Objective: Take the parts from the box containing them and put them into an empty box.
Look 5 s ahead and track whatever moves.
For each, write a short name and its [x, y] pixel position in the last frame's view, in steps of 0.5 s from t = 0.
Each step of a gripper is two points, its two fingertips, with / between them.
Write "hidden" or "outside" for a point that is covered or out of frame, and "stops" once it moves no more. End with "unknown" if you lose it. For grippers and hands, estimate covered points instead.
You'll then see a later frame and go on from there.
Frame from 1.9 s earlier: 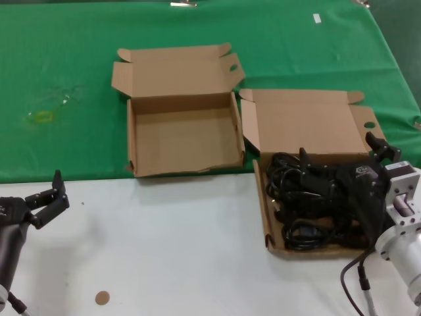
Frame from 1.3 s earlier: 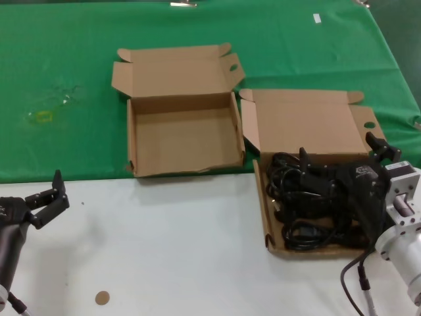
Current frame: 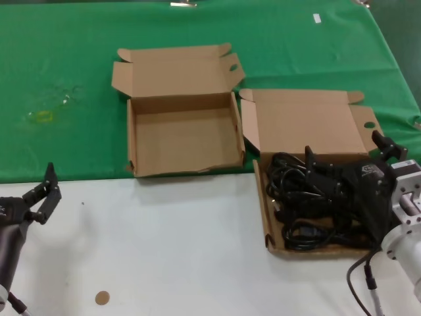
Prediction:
bundled black power cord: [322, 192] [322, 192] [322, 192] [322, 192] [322, 192] [322, 192] [322, 191] [322, 184] [313, 164] [276, 137] [215, 119]
robot's left gripper: outside/[52, 167] [10, 166]/[39, 164] [19, 164]/[31, 163] [23, 163]/[28, 163] stops
robot's right gripper: [311, 151]/[375, 136] [310, 156]/[372, 128] [315, 191]/[367, 148] [321, 225]/[357, 169] [328, 229]/[355, 177] [326, 216]/[345, 176] [324, 209]/[334, 187] [325, 200]/[329, 189] [320, 172]/[325, 161] [269, 138]/[273, 127] [210, 121]/[214, 110]

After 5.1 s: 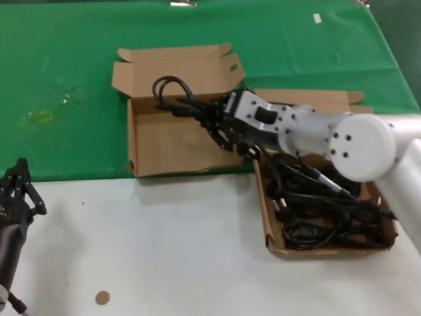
bundled black power cord: [203, 115] [189, 111] [193, 120] [188, 128] stops
robot's left gripper: [23, 163]/[28, 163] [23, 163]/[28, 163] [23, 163]/[28, 163] [23, 163]/[28, 163] [22, 164]/[29, 163] [17, 165]/[34, 163] [1, 169]/[47, 166] outside/[56, 169] outside/[59, 171] stops
robot's right gripper: [203, 118]/[207, 108] [187, 116]/[191, 106] [192, 122]/[197, 110] [191, 121]/[199, 100] [189, 131]/[207, 89] [189, 138]/[220, 90] [202, 140]/[245, 96] [228, 140]/[280, 106] [263, 144]/[321, 119] [296, 149]/[359, 134] [297, 150]/[360, 134]

